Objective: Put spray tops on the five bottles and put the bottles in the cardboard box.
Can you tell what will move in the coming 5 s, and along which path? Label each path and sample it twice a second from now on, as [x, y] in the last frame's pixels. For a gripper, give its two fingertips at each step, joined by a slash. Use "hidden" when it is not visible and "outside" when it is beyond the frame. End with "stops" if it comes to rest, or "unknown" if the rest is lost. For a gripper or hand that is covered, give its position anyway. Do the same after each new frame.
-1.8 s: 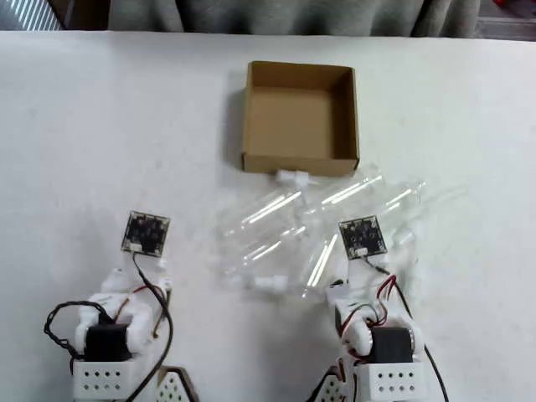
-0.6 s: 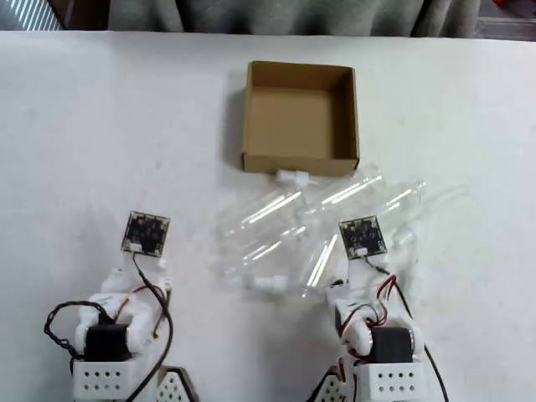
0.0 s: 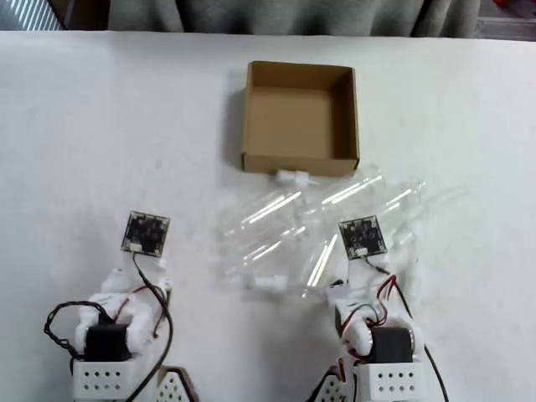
clear plastic bottle: [261, 214] [261, 214] [261, 214] [261, 214] [261, 214] [261, 214] [261, 214] [261, 214] [247, 211] [174, 186] [155, 200]
clear plastic bottle: [322, 262] [322, 262] [324, 263] [327, 266] [333, 277] stops
left gripper: [146, 256]/[154, 258] [145, 255]/[153, 256] [153, 235]/[168, 240] [170, 215]/[192, 224] [216, 195]/[243, 216] [237, 192]/[258, 215] [247, 197]/[269, 233] [251, 199]/[270, 236] [237, 197]/[255, 232] [160, 183]/[201, 201] [140, 198]/[189, 211]
right gripper: [345, 266]/[353, 265] [345, 266]/[353, 265] [356, 268]/[365, 267] [367, 269]/[375, 269] stops

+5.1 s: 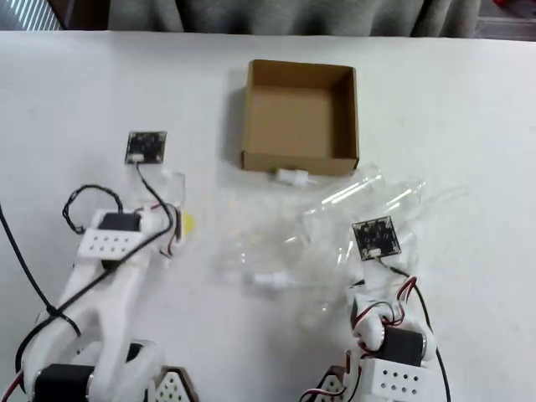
clear plastic bottle: [155, 205] [169, 216] [168, 216] [167, 216] [166, 216] [164, 216] [164, 215] [163, 212] [159, 202] [157, 196] [161, 196]
left gripper: [141, 203]/[190, 216] [138, 214]/[202, 226] [164, 209]/[195, 217] [175, 211]/[185, 215] [161, 222]/[171, 225] [147, 232]/[157, 234] [139, 227]/[148, 228] [130, 220]/[139, 221] [121, 207]/[130, 205] [111, 192]/[119, 189] [109, 176]/[117, 172]

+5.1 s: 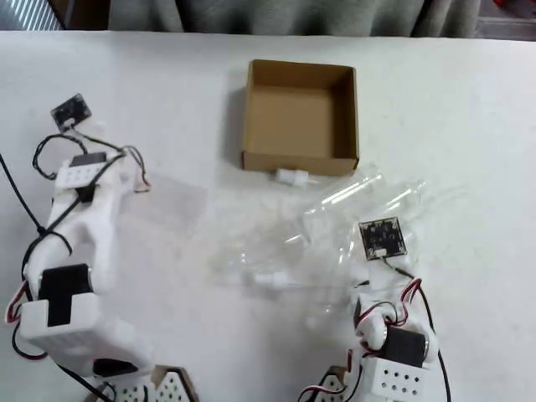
clear plastic bottle: [163, 197] [175, 179] [198, 144] [198, 143] [197, 143] [195, 146] [190, 164] [185, 182] [176, 204] [174, 227] [176, 237]
left gripper: [113, 173]/[121, 169] [143, 165]/[152, 162] [142, 151]/[181, 138] [151, 147]/[193, 129] [159, 142]/[205, 119] [166, 142]/[214, 118] [165, 158]/[209, 149] [165, 174]/[204, 181] [161, 194]/[200, 206] [160, 212]/[205, 226] [160, 217]/[213, 238]

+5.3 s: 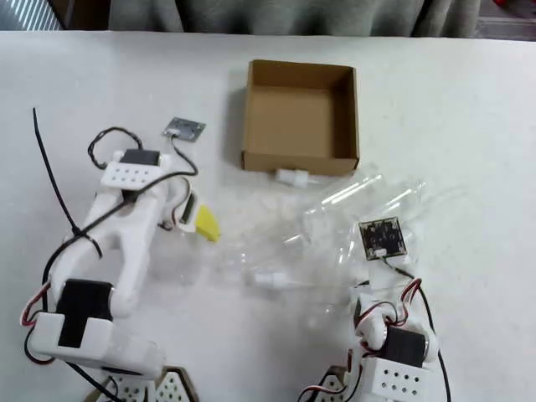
clear plastic bottle: [177, 239] [173, 239] [168, 239] [158, 236] [147, 231] [136, 228] [128, 225] stops
clear plastic bottle: [334, 280] [334, 280] [334, 280] [334, 280] [333, 271] [333, 271] [333, 271] [333, 271] [333, 271] hidden [349, 261]
left gripper: [160, 217]/[217, 241] [157, 221]/[207, 238] [154, 224]/[198, 234] [141, 223]/[184, 230] [129, 223]/[172, 226] [118, 219]/[161, 220] [109, 216]/[152, 214] stops
right gripper: [374, 271]/[382, 270] [374, 271]/[382, 270] [374, 271]/[382, 270] [407, 265]/[415, 265] [371, 255]/[379, 251] [312, 281]/[317, 266] [265, 301]/[266, 276] [265, 296]/[267, 272] [267, 290]/[270, 272] [276, 256]/[282, 240] [338, 220]/[353, 210]

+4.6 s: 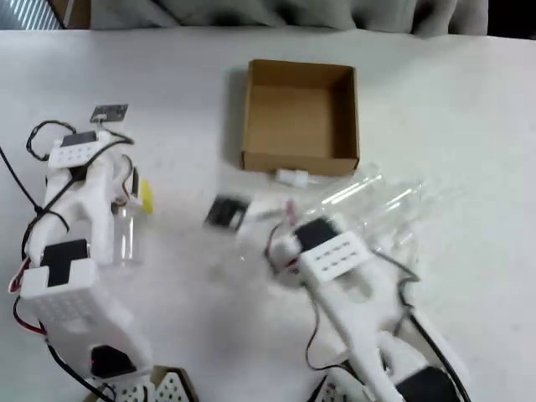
clear plastic bottle: [128, 225] [128, 225] [129, 211] [143, 195] [176, 187] [210, 216] [217, 225] stops
white spray top: hidden hidden hidden [422, 179] [390, 158] [323, 130] [296, 139] [291, 156] [285, 142] [271, 137] [235, 164]
left gripper: [109, 216]/[152, 214] [109, 215]/[152, 213] [109, 194]/[152, 195] [128, 175]/[171, 182] [171, 167]/[214, 182] [203, 190]/[244, 210] [212, 198]/[251, 219] stops
right gripper: [278, 248]/[285, 232] [353, 213]/[370, 204] [393, 190]/[418, 191] [406, 167]/[437, 174] [371, 144]/[406, 152] [297, 121]/[343, 127] [270, 132]/[313, 137] [262, 151]/[304, 159] [260, 134]/[302, 143] [250, 129]/[286, 132] [215, 166]/[249, 158]

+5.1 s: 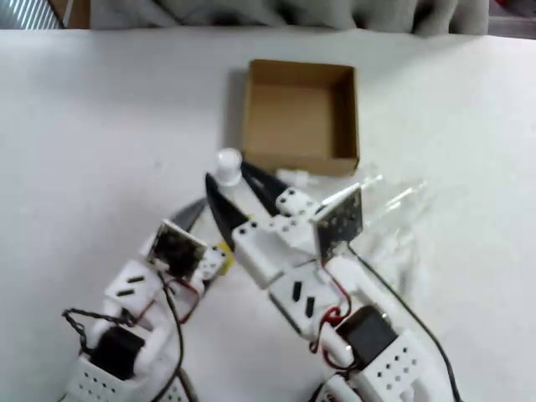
clear plastic bottle: [217, 224] [214, 222] [214, 221] [214, 221] [211, 219] [195, 209] [178, 192] [182, 181] [200, 184] [209, 200] [211, 204]
white spray top: [228, 170] [222, 184] [227, 188] [226, 189] [220, 188] [194, 176] [169, 162] [172, 150] [192, 150] [198, 186] [198, 200]
left gripper: [212, 197]/[251, 216] [209, 196]/[249, 214] [209, 195]/[249, 214] [209, 195]/[248, 214] [204, 193]/[244, 211] [183, 182]/[226, 193] [159, 171]/[210, 172] [162, 164]/[215, 163] [188, 163]/[235, 171] [200, 176]/[245, 192] [204, 180]/[249, 199]
right gripper: [208, 173]/[242, 163] [202, 187]/[235, 173] [214, 188]/[250, 163] [229, 175]/[250, 162] [244, 167]/[252, 164] [254, 180]/[262, 178] [239, 215]/[247, 211] [204, 258]/[210, 252] [198, 258]/[203, 253] [202, 253]/[207, 248] [207, 245]/[213, 239]

